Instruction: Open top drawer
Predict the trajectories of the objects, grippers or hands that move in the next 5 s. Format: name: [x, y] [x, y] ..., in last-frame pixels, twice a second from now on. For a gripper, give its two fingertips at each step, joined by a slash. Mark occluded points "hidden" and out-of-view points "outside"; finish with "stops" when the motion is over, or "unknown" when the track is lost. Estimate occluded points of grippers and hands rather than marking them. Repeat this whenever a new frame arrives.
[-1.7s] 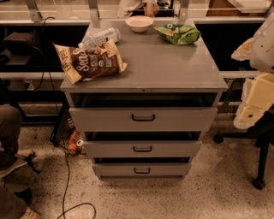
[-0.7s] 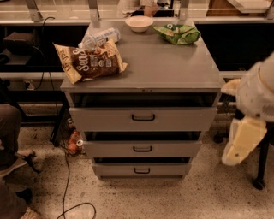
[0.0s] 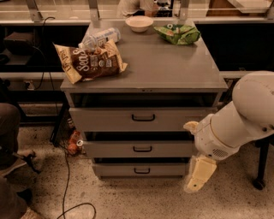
robot gripper with yellow fingers: [184, 126]/[188, 190] [180, 123]/[181, 184] [170, 117]/[169, 172] [161, 111]/[159, 162] [160, 110]/[158, 160] [167, 100]/[167, 149] [173, 91]/[175, 138] [176, 92]/[177, 137] [179, 98]/[180, 136] [183, 104]/[182, 133] [184, 105]/[182, 126]

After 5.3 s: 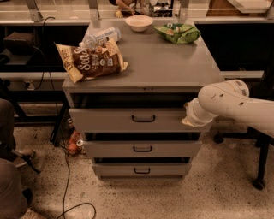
grey top drawer: [143, 113] [143, 114] [143, 114] [143, 114] [143, 114] [143, 114] [143, 114] [143, 114] [143, 115] [144, 124] [144, 130]
robot gripper with yellow fingers: [185, 106]/[182, 121] [185, 106]/[183, 121] [185, 107]/[183, 121] [185, 107]/[183, 121] [185, 107]/[182, 123] [185, 104]/[184, 139] [187, 99]/[185, 143] [187, 103]/[184, 137] [187, 107]/[183, 130] [192, 122]/[190, 139] [200, 137]/[198, 151]

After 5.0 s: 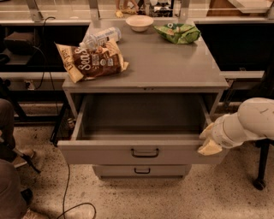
robot gripper with yellow fingers: [200, 137]/[198, 151] [200, 138]/[199, 152] [201, 139]/[199, 154] [201, 139]/[200, 154] [202, 140]/[200, 155] [202, 140]/[201, 155] [203, 140]/[201, 156] [206, 128]/[202, 171] [198, 126]/[200, 179] [189, 132]/[195, 180] [186, 141]/[188, 172]

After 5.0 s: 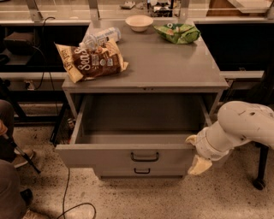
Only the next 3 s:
grey top drawer: [145, 132] [145, 134] [145, 138] [145, 141] [145, 142] stops
robot gripper with yellow fingers: [186, 141]/[188, 172] [186, 146]/[188, 166] [189, 153]/[191, 170] [193, 158]/[194, 175] [194, 160]/[196, 177] [196, 161]/[198, 179] [199, 160]/[200, 185]

